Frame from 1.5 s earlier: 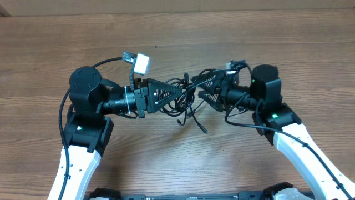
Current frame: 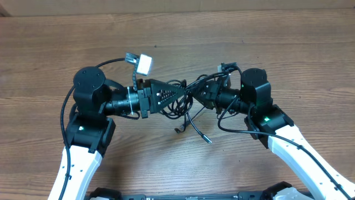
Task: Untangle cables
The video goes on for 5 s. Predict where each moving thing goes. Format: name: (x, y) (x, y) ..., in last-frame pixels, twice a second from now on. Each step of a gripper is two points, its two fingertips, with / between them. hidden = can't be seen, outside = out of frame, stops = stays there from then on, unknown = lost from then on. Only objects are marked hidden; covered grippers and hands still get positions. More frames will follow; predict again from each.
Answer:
tangled black cables: (185, 101) (190, 107) (194, 108) (192, 109) (190, 110) (187, 111) (179, 111) (170, 111) (165, 111) (163, 112) (160, 114)
robot's left gripper: (183, 92)/(183, 92) (184, 109)/(184, 109) (184, 110)/(184, 110) (184, 111)/(184, 111) (184, 103)/(184, 103) (180, 99)/(180, 99) (163, 101)/(163, 101) (153, 103)/(153, 103) (153, 103)/(153, 103) (144, 105)/(161, 101) (127, 123)/(153, 115)
robot's right gripper: (188, 90)/(188, 90) (212, 83)/(212, 83) (226, 88)/(226, 88) (231, 87)/(239, 98) (215, 91)/(227, 105) (213, 100)/(226, 112) (213, 101)/(226, 113) (211, 102)/(225, 113) (185, 118)/(198, 113) (178, 118)/(191, 112) (178, 119)/(192, 114)

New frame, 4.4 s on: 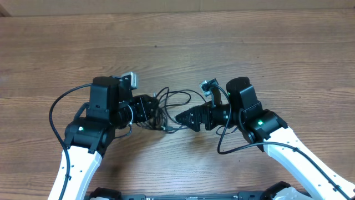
robot's left gripper: (147, 104)/(159, 102) (132, 119)/(156, 112) (110, 125)/(137, 114) (110, 129)/(137, 118) (112, 126)/(138, 114) (112, 125)/(138, 113) (112, 125)/(138, 113) (112, 126)/(138, 114) (113, 127)/(137, 116) (115, 129)/(139, 119) (115, 127)/(141, 115)
robot's right gripper: (178, 118)/(191, 112) (178, 119)/(192, 113) (172, 122)/(188, 122) (162, 128)/(176, 130) (155, 131)/(169, 134) (155, 126)/(169, 130) (153, 127)/(167, 132) (156, 130)/(161, 132) (157, 130)/(157, 130) (155, 129)/(162, 131) (154, 129)/(163, 132)

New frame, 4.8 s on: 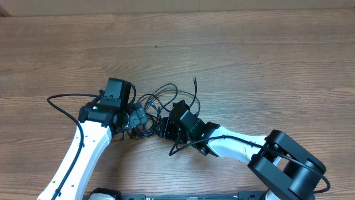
tangled black cables: (159, 113) (159, 113) (159, 113) (159, 113) (159, 112) (164, 108) (173, 103) (176, 102) (179, 101) stops
robot's left gripper: (115, 128)/(141, 116) (115, 127)/(141, 115) (115, 126)/(141, 114) (115, 125)/(141, 114) (115, 126)/(141, 115) (121, 127)/(144, 119) (160, 110)/(178, 112) (159, 108)/(176, 113) (154, 99)/(172, 110) (156, 102)/(171, 116) (168, 106)/(175, 116)
robot's right gripper: (155, 128)/(164, 132) (153, 130)/(160, 133) (152, 132)/(158, 134) (153, 131)/(158, 133) (154, 132)/(154, 132) (161, 116)/(161, 116) (180, 92)/(180, 92) stops

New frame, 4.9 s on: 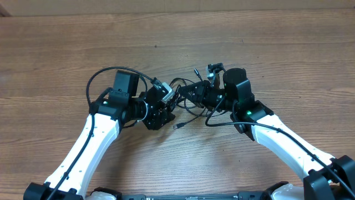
tangled black cables: (179, 101) (180, 103) (180, 103) (176, 108) (173, 112) (169, 115) (165, 117) (162, 119) (162, 121) (164, 124) (163, 125)
robot's left gripper: (165, 107)/(174, 117) (170, 108)/(174, 113) (172, 111)/(172, 111) (172, 104)/(172, 104) (170, 100)/(170, 100) (163, 98)/(163, 98) (153, 110)/(153, 110) (150, 116)/(158, 118) (151, 123)/(156, 124) stops
robot's right gripper: (180, 91)/(180, 91) (180, 91)/(180, 91) (180, 91)/(180, 91) (180, 93)/(187, 99) (181, 96)/(190, 104) (181, 99)/(191, 106) (182, 98)/(191, 105) (182, 98)/(192, 106) (182, 98)/(192, 105) (182, 99)/(192, 106) (165, 126)/(177, 130)

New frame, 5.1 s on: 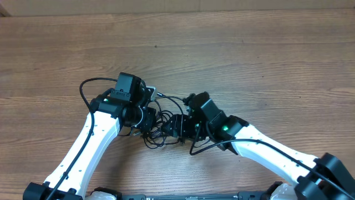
tangled black cables: (163, 126) (162, 127) (161, 128) (162, 127) (166, 122) (167, 124) (168, 126) (170, 126) (172, 124) stops
robot's left gripper: (150, 121)/(155, 121) (141, 117)/(151, 117) (141, 117)/(151, 117) (142, 119)/(150, 120) (145, 113)/(156, 118) (147, 106)/(157, 111) (147, 106)/(157, 112) (148, 111)/(154, 113) (147, 112)/(155, 115) (146, 112)/(156, 116) (140, 109)/(163, 117)
robot's right gripper: (163, 129)/(176, 132) (163, 125)/(171, 127) (162, 128)/(162, 128) (162, 123)/(162, 123) (164, 121)/(164, 121) (163, 130)/(163, 130) (164, 134)/(164, 134) (168, 121)/(168, 121) (184, 116)/(193, 123) (184, 118)/(202, 129) (183, 102)/(202, 109)

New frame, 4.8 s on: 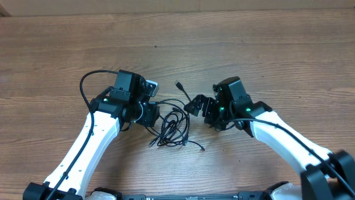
tangled black cables: (172, 124) (172, 124) (172, 125) (172, 125) (172, 119) (179, 104) (184, 94) (185, 85) (184, 80) stops
robot's left gripper: (144, 111)/(159, 116) (134, 108)/(159, 114) (118, 109)/(145, 108) (118, 110)/(144, 109) (119, 112)/(145, 112) (160, 110)/(174, 123) (170, 109)/(179, 125) (157, 99)/(174, 114) (143, 94)/(166, 99) (141, 95)/(165, 97) (143, 95)/(165, 93)
robot's right gripper: (186, 109)/(204, 119) (170, 113)/(189, 115) (166, 123)/(187, 126) (170, 132)/(178, 133) (172, 131)/(172, 131) (186, 106)/(186, 106) (194, 98)/(194, 98) (197, 84)/(197, 84) stops

